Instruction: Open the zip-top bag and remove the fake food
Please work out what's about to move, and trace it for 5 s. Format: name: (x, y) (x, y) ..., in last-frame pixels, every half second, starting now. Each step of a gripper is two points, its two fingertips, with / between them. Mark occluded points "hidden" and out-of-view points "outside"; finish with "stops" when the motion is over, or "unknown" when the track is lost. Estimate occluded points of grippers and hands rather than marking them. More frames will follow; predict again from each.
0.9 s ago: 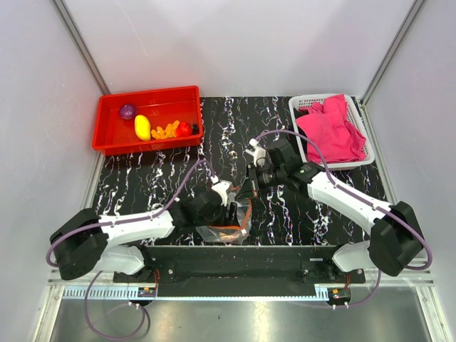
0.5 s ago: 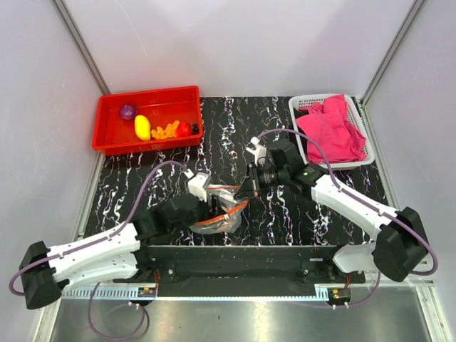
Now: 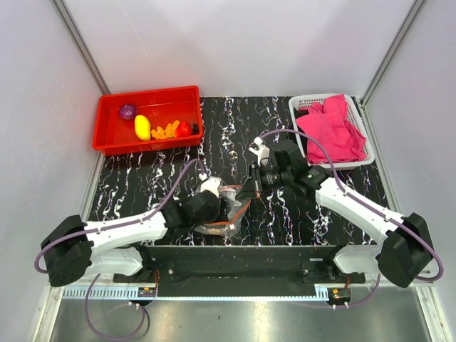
clear zip-top bag with orange zipper: (223, 212) (222, 212) (222, 213) (223, 214) (218, 214) (209, 212) (214, 208) (221, 204) (225, 200) (227, 194) (230, 194)
fake peach: (217, 225) (217, 225) (221, 221) (223, 218) (221, 213) (218, 207) (221, 201) (225, 193) (227, 188) (217, 182) (170, 132)
robot's left gripper: (210, 215)/(226, 219) (207, 211)/(227, 215) (211, 214)/(223, 217) (213, 217)/(228, 220) (213, 208)/(222, 210) (209, 205)/(218, 208) (210, 202)/(219, 204) (219, 184)/(230, 186) (216, 184)/(227, 185) (210, 180)/(218, 185) (157, 131)/(169, 128)
robot's right gripper: (237, 197)/(237, 197) (238, 200)/(238, 200) (238, 200)/(238, 200) (239, 201)/(239, 201) (239, 201)/(239, 201) (235, 201)/(235, 201) (236, 199)/(236, 199) (239, 195)/(239, 195) (243, 194)/(243, 194) (251, 192)/(251, 192) (255, 191)/(255, 191)

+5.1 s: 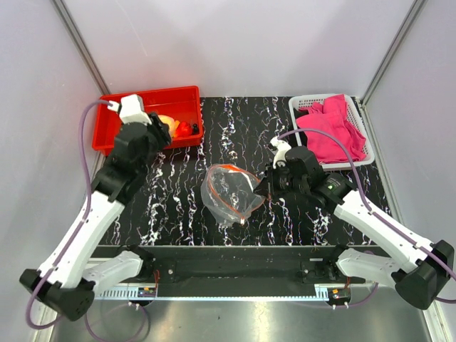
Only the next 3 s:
clear zip-top bag with orange zipper: (231, 194) (229, 195) (226, 197) (227, 197) (242, 177) (250, 163) (240, 167)
fake peach: (164, 125) (167, 121) (170, 116) (178, 102) (187, 105) stops
robot's left gripper: (153, 128)/(165, 125) (151, 114)/(158, 109) (158, 115)/(168, 105) (157, 127)/(168, 113) (187, 164)/(200, 158) (195, 208)/(201, 207) (196, 210)/(202, 210)
robot's right gripper: (255, 191)/(255, 191) (253, 193)/(253, 193) (250, 194)/(250, 194) (251, 194)/(251, 194) (264, 170)/(264, 170) (246, 151)/(265, 144) (244, 157)/(267, 154)

